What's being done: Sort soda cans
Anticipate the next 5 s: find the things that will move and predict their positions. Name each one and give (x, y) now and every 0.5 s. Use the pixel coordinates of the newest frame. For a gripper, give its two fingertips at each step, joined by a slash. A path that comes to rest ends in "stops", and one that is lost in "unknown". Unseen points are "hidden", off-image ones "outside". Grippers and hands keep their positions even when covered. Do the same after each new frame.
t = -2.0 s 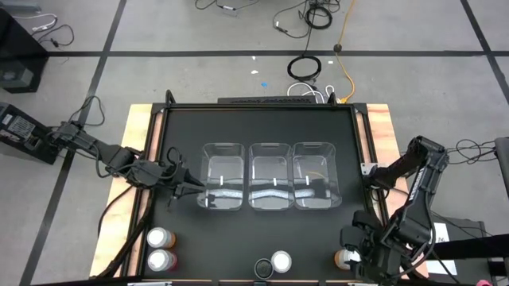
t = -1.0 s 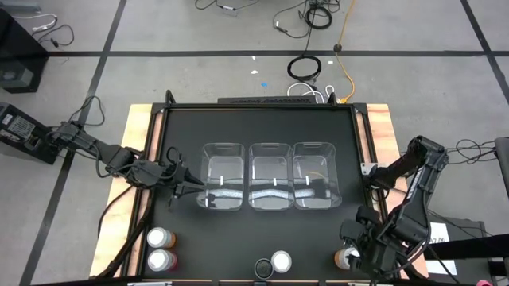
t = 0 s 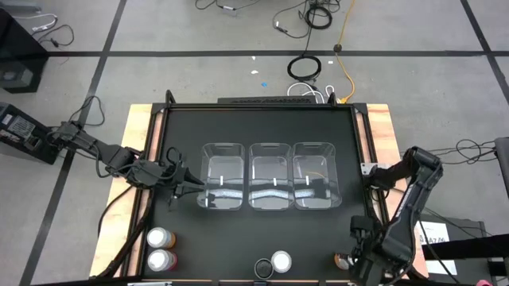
orange bottle with white cap: (347, 259) (347, 259) (347, 259) (347, 258) (342, 254) (332, 245) (314, 226) (290, 196) (281, 176) (276, 169) (278, 167)
robot's left gripper: (204, 186)/(203, 191) (204, 186)/(203, 191) (204, 186)/(203, 191) (204, 186)/(203, 191) (205, 183)/(204, 188) (205, 183)/(204, 188) (205, 183)/(204, 188) (205, 183)/(204, 188) (205, 177)/(205, 183) stops
robot's right gripper: (350, 265)/(351, 238) (351, 270)/(354, 243) (352, 269)/(356, 243) (350, 268)/(353, 245) (348, 264)/(351, 247) (338, 249)/(342, 233) (319, 237)/(324, 221) (293, 196)/(300, 181) (282, 166)/(286, 151) (274, 161)/(276, 147) (276, 164)/(279, 150)

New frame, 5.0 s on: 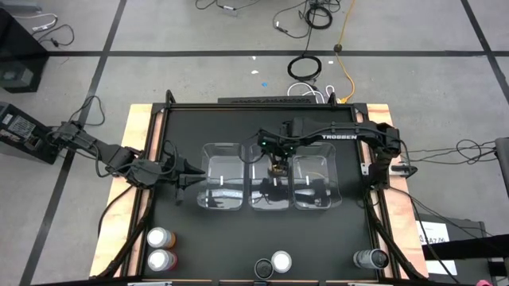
robot's right gripper: (276, 164)/(279, 150) (279, 164)/(281, 151) (276, 164)/(280, 149) (277, 162)/(281, 147) (278, 162)/(282, 147) (278, 163)/(282, 146) (284, 158)/(292, 140) (310, 169)/(322, 151) (328, 201)/(344, 185) (350, 228)/(365, 211) (367, 244)/(376, 221)

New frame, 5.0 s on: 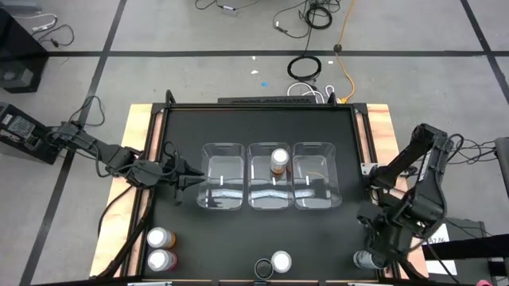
silver can with dark top: (371, 259) (371, 259) (371, 259) (371, 259) (371, 259) (369, 253) (368, 247) (335, 217) (319, 185) (317, 175) (321, 164)
robot's right gripper: (367, 244)/(376, 221) (382, 260)/(382, 234) (384, 270)/(381, 243) (379, 271)/(376, 243) (376, 270)/(373, 244) (377, 266)/(376, 250) (372, 253)/(373, 237) (344, 225)/(347, 209) (317, 178)/(324, 165) (319, 171)/(326, 160) (325, 159)/(331, 148)

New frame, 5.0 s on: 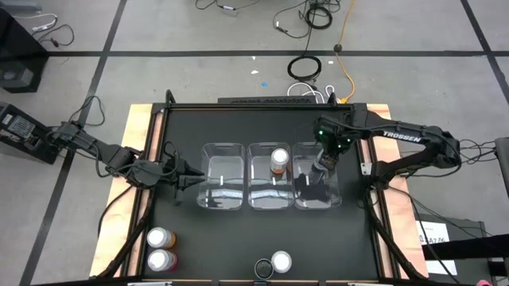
robot's left gripper: (205, 176)/(205, 181) (205, 175)/(205, 181) (205, 176)/(205, 181) (205, 175)/(205, 181) (205, 176)/(205, 181) (205, 175)/(205, 181) (205, 175)/(205, 181) (205, 176)/(205, 181) (201, 174)/(202, 178) (204, 173)/(204, 177) (204, 163)/(205, 174)
robot's right gripper: (325, 159)/(331, 148) (322, 157)/(329, 146) (319, 157)/(328, 146) (320, 157)/(328, 147) (326, 162)/(334, 151) (334, 156)/(344, 144) (338, 166)/(348, 157) (316, 199)/(324, 187) (314, 219)/(323, 206) (311, 220)/(322, 208) (308, 216)/(319, 204)

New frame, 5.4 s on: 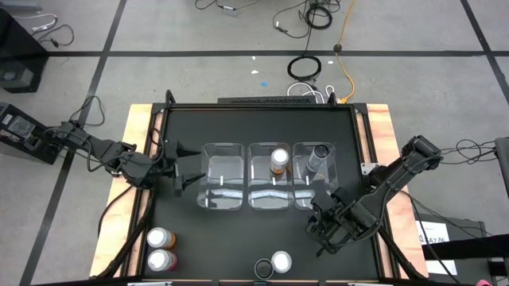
robot's left gripper: (202, 153)/(206, 175) (203, 159)/(205, 180) (190, 157)/(192, 176) (163, 175)/(176, 188) (160, 196)/(176, 210) (145, 215)/(165, 223) (149, 227)/(169, 234) (147, 230)/(168, 238) (150, 233)/(170, 241) (149, 228)/(168, 237) (150, 231)/(170, 241)

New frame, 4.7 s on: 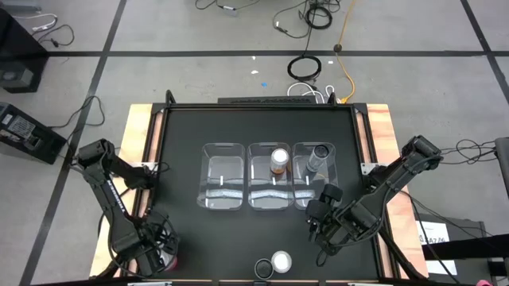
orange bottle with white cap: (161, 238) (161, 238) (162, 235) (162, 233) (162, 230) (174, 198) (197, 171) (230, 152) (252, 153) (256, 159) (258, 164)
robot's left gripper: (150, 230)/(169, 239) (149, 233)/(169, 243) (148, 235)/(166, 244) (149, 236)/(165, 244) (146, 224)/(162, 232) (156, 192)/(170, 201) (180, 165)/(191, 175) (218, 139)/(227, 152) (243, 141)/(247, 157) (250, 145)/(253, 161) (254, 149)/(256, 165)

